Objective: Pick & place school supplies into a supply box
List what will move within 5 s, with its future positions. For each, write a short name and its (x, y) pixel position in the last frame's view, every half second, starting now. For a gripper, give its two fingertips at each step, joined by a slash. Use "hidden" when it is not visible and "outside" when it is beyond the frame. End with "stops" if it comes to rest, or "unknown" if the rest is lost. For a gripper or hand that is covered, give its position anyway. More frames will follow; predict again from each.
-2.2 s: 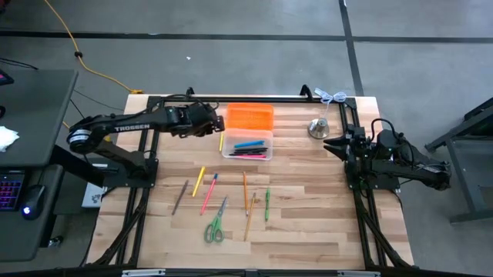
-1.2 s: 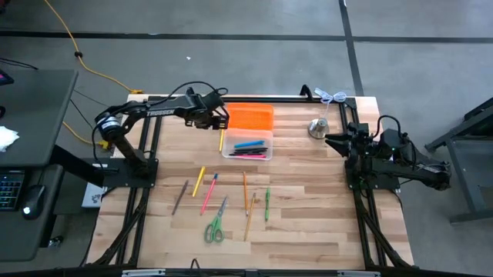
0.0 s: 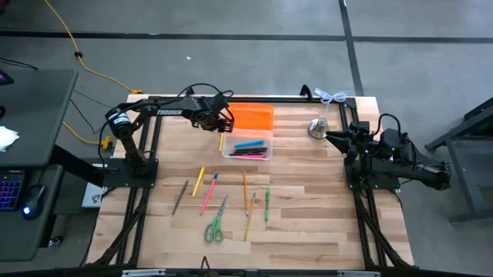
yellow pencil: (222, 137) (221, 138) (216, 137) (212, 138) (208, 138) (209, 135) (213, 130) (218, 126) (229, 127) (240, 128) (244, 126)
robot's left gripper: (216, 128)/(224, 129) (217, 133)/(224, 134) (215, 133)/(218, 134) (211, 132)/(213, 133) (206, 132)/(208, 133) (205, 133)/(207, 134) (204, 125)/(207, 125) (224, 117)/(226, 117) (238, 115)/(239, 115) (245, 119)/(247, 120) (247, 119)/(248, 121)

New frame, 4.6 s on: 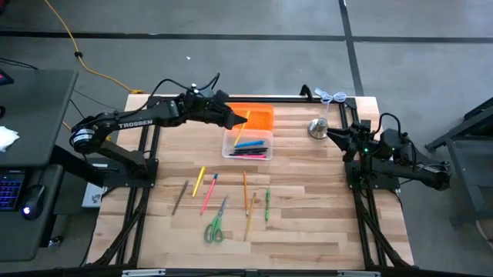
yellow pencil: (242, 129) (244, 126) (246, 123) (248, 129) (249, 132) (250, 135) (249, 143) (249, 145) (249, 147) stops
robot's left gripper: (245, 119)/(246, 119) (249, 118)/(251, 120) (254, 120)/(256, 122) (255, 126)/(256, 128) (256, 130)/(257, 133) (257, 132)/(258, 135) (256, 139)/(256, 142) (256, 142)/(257, 145) (255, 145)/(255, 148) stops

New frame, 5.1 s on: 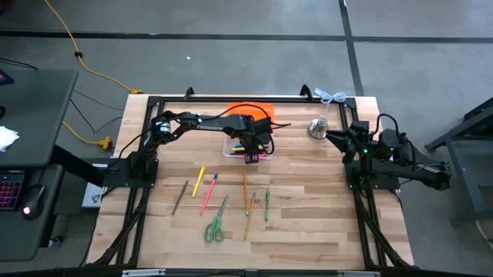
robot's left gripper: (255, 145)/(255, 150) (255, 141)/(255, 150) (252, 133)/(253, 143) (227, 133)/(231, 142) (227, 139)/(233, 147) (228, 159)/(234, 166) (223, 183)/(231, 190) (215, 202)/(225, 208) (213, 227)/(223, 232) (211, 235)/(221, 239) (210, 234)/(220, 238)

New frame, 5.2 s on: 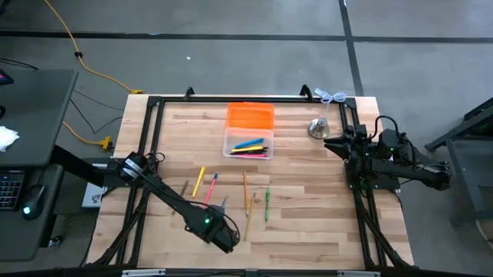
green-handled scissors: (216, 223) (216, 223) (217, 223) (218, 223) (218, 223) (218, 223) (218, 223) (220, 220) (221, 211) (228, 194) (235, 176)
robot's left gripper: (210, 233)/(220, 237) (214, 231)/(224, 235) (218, 230)/(228, 233) (212, 232)/(222, 235) (213, 233)/(223, 236) (211, 234)/(221, 236) (215, 231)/(218, 232) (218, 228)/(221, 229) (219, 222)/(222, 223) (221, 201)/(224, 202) (228, 180)/(230, 183)

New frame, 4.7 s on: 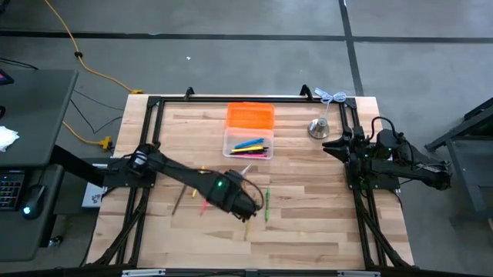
green-handled scissors: (232, 186) (238, 169) (244, 151) (248, 139) (250, 136) (250, 132) (245, 139) stops
robot's left gripper: (224, 193)/(227, 195) (230, 169)/(232, 172) (231, 146)/(232, 149) (235, 134)/(235, 137) (239, 131)/(239, 134) (239, 128)/(239, 131) (236, 135)/(235, 138) stops

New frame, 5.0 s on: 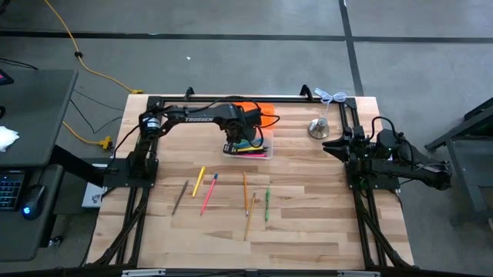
robot's left gripper: (237, 136)/(236, 139) (236, 136)/(235, 138) (236, 137)/(235, 140) (238, 135)/(236, 141) (233, 128)/(231, 136) (234, 117)/(233, 125) (232, 119)/(236, 127) (233, 134)/(238, 142) (233, 145)/(240, 153) (229, 160)/(236, 167) (212, 176)/(219, 184)

